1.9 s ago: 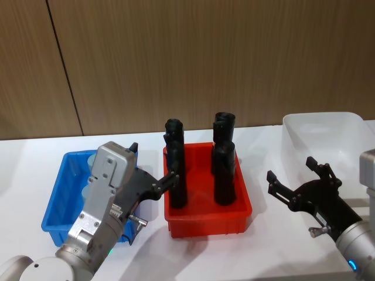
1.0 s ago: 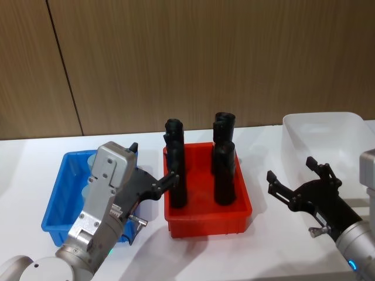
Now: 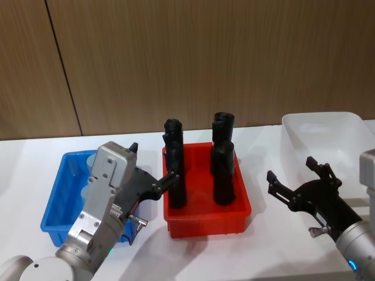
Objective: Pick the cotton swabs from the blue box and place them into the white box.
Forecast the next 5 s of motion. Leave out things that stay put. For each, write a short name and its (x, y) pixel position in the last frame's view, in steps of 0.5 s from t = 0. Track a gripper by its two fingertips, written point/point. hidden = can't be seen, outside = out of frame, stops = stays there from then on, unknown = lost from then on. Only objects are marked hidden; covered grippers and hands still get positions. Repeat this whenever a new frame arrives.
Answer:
cotton swab jar with blue lid: (95, 203) (95, 203) (95, 203) (95, 203) (95, 203) (95, 203) (95, 203) (95, 202) (95, 195) (93, 187) (92, 179)
left gripper: (135, 145)/(176, 166) (132, 147)/(173, 166) (119, 152)/(160, 169) (92, 163)/(132, 174) (77, 176)/(117, 183) (67, 184)/(105, 187) (67, 182)/(105, 185) (74, 183)/(110, 186) (77, 177)/(110, 180) (78, 169)/(108, 173) (80, 161)/(107, 166)

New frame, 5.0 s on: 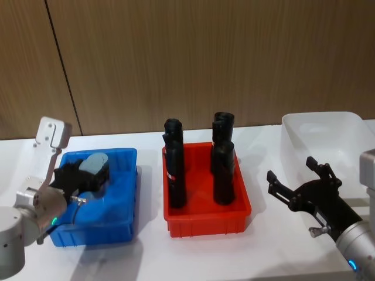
cotton swab jar with blue lid: (92, 179) (122, 163) (153, 147) (180, 133) (192, 130) (200, 128) stops
left gripper: (80, 161)/(107, 166) (110, 142)/(136, 150) (140, 124)/(165, 135) (167, 108)/(191, 122) (181, 105)/(204, 118) (190, 102)/(213, 116) stops
right gripper: (270, 173)/(309, 159) (270, 173)/(309, 159) (270, 173)/(309, 159) (270, 173)/(309, 159) (267, 174)/(307, 159) (259, 173)/(297, 155) (240, 171)/(278, 146) (225, 164)/(260, 137) (210, 158)/(244, 132) (197, 157)/(231, 130) (190, 154)/(223, 126)

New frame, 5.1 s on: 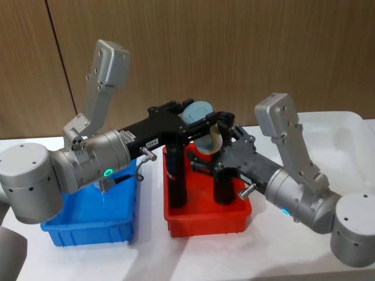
cotton swab jar with blue lid: (203, 128) (201, 127) (200, 127) (200, 127) (219, 132) (257, 136) (311, 131) (346, 139) (352, 165) (354, 177) (348, 170)
right gripper: (189, 153)/(221, 125) (191, 145)/(218, 124) (191, 143)/(216, 124) (191, 144)/(217, 125) (209, 147)/(235, 131) (246, 148)/(272, 138) (299, 142)/(325, 134) (334, 149)/(359, 140) (337, 156)/(368, 146) (339, 157)/(373, 146) (341, 151)/(374, 139)

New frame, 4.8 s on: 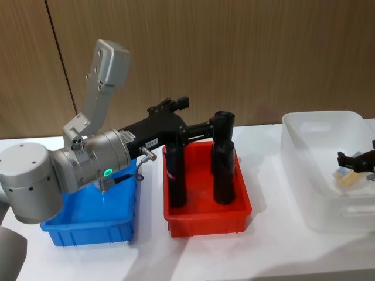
cotton swab jar with blue lid: (351, 170) (343, 169) stops
left gripper: (186, 100)/(221, 119) (186, 100)/(221, 119) (186, 102)/(221, 120) (178, 108)/(214, 127) (162, 123)/(198, 143) (147, 135)/(185, 156) (136, 144)/(176, 165) stops
right gripper: (340, 154)/(374, 142) (341, 146)/(374, 135) (340, 145)/(374, 133) (330, 148)/(366, 135) (306, 157)/(343, 144) (284, 166)/(323, 152) (270, 173)/(310, 159) (267, 172)/(306, 158) (253, 168)/(290, 155) (231, 162)/(267, 146) (219, 158)/(249, 141)

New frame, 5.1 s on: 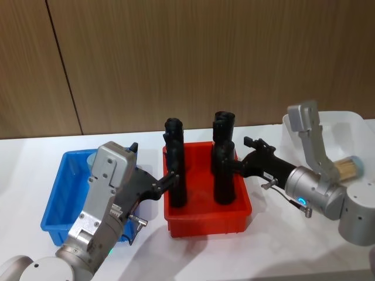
black garbage bag roll: (224, 173) (224, 173) (224, 173) (224, 173) (224, 173) (224, 162) (232, 138) (260, 112) (293, 123) (327, 159) (345, 181)
right gripper: (217, 157)/(246, 140) (214, 156)/(237, 140) (212, 155)/(235, 140) (210, 155)/(232, 140) (211, 151)/(230, 142) (212, 141)/(231, 133) (222, 116)/(241, 109) (249, 89)/(271, 82) (284, 80)/(309, 73) (321, 85)/(350, 76) (346, 90)/(374, 81)

